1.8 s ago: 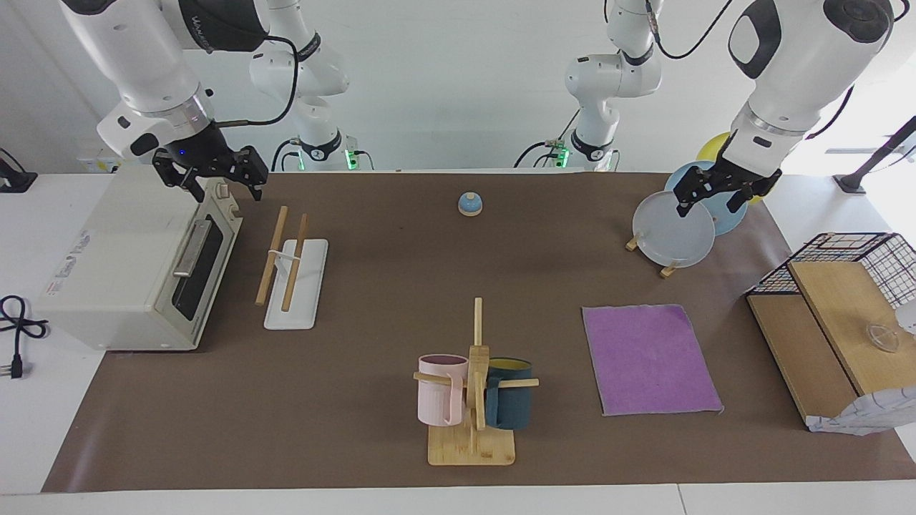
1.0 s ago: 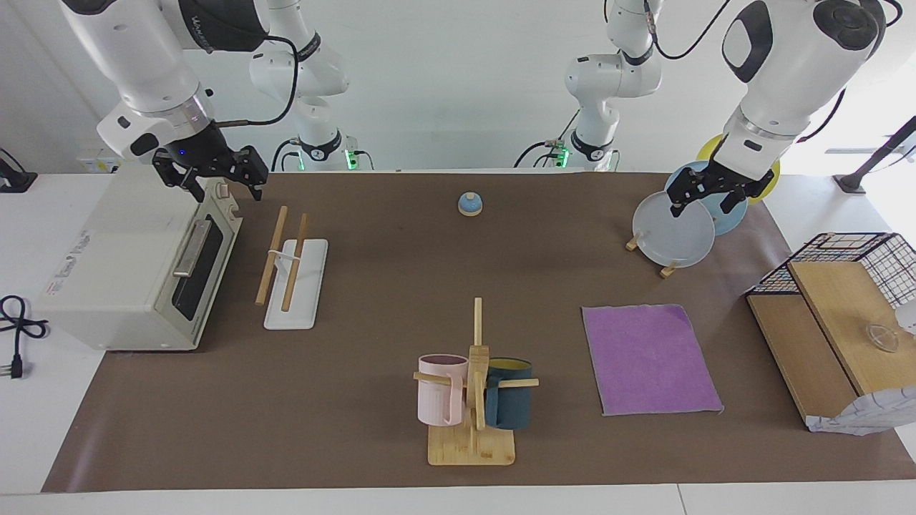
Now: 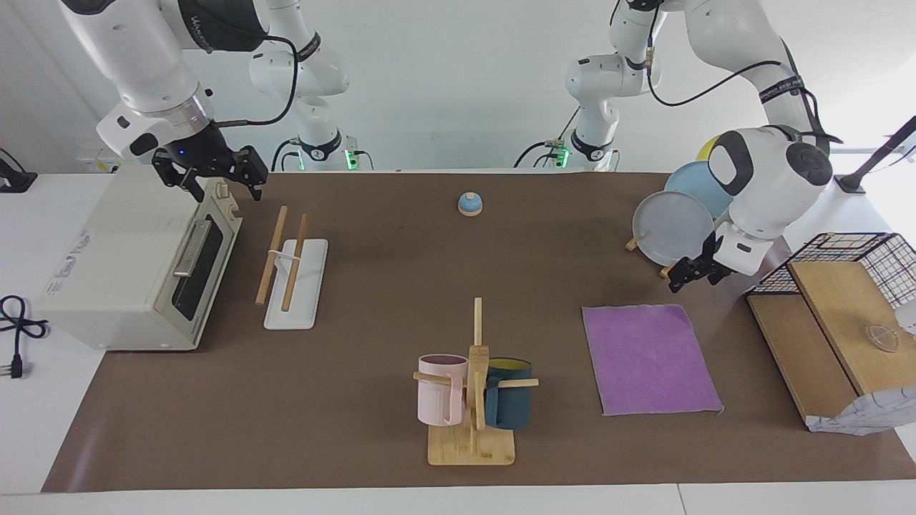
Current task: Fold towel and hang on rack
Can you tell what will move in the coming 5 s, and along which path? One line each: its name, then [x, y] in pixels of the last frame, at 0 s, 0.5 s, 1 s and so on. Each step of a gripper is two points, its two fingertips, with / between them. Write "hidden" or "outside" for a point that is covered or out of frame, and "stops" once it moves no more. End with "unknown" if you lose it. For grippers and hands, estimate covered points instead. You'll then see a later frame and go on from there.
purple and grey towel: [650, 359] [650, 359] [650, 359] [650, 359] [650, 359] [650, 359] [652, 358] [627, 355] [615, 350] stops
robot's left gripper: [676, 290]/[712, 282] [671, 314]/[700, 303] [672, 323]/[694, 313] [677, 321]/[686, 317] [679, 319]/[686, 315] [684, 316]/[684, 315] [689, 316]/[689, 316] [621, 308]/[622, 308] [596, 303]/[597, 303] [590, 303]/[617, 302] [627, 309]/[661, 308]

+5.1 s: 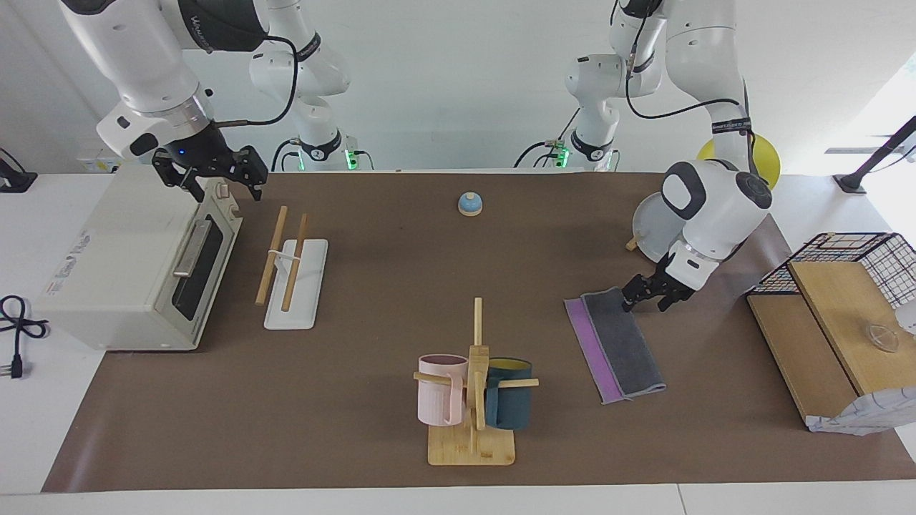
purple and grey towel: [614, 348] [614, 348] [614, 348] [614, 347] [614, 346] [623, 339] [580, 274] [541, 258] [504, 251] [493, 250] [494, 252]
robot's left gripper: [628, 311]/[661, 310] [619, 324]/[649, 322] [619, 325]/[642, 324] [624, 326]/[628, 325] [625, 325]/[626, 325] [622, 302]/[623, 302] [593, 260]/[593, 259] [538, 241]/[538, 240] [513, 233]/[512, 233] stops
robot's right gripper: [203, 198]/[256, 197] [203, 198]/[256, 197] [203, 198]/[256, 197] [203, 198]/[256, 197] [203, 198]/[256, 197] [210, 206]/[263, 204] [281, 202]/[317, 206] [399, 213]/[406, 233] [467, 216]/[464, 241] [478, 228]/[475, 251] [498, 237]/[497, 248]

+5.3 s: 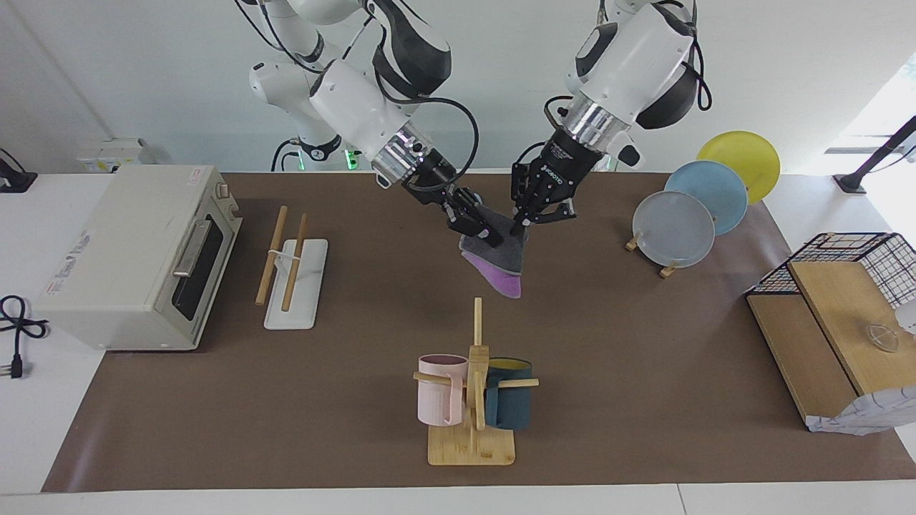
purple and grey towel: [495, 253] [492, 266] [458, 261] [360, 259] [306, 262] [284, 258] stops
robot's left gripper: [514, 234]/[514, 233] [523, 241]/[504, 221] [566, 256]/[541, 223] [636, 268]/[622, 242] [667, 244]/[690, 228] [684, 226]/[727, 218] [671, 220]/[715, 214] stops
robot's right gripper: [498, 243]/[498, 244] [501, 241]/[501, 242] [457, 238]/[457, 238] [359, 240]/[360, 240] [288, 243]/[289, 243] [256, 238]/[257, 238] [244, 237]/[245, 237] [233, 236]/[256, 236] [210, 226]/[258, 225] [189, 206]/[241, 205] [193, 210]/[247, 209]

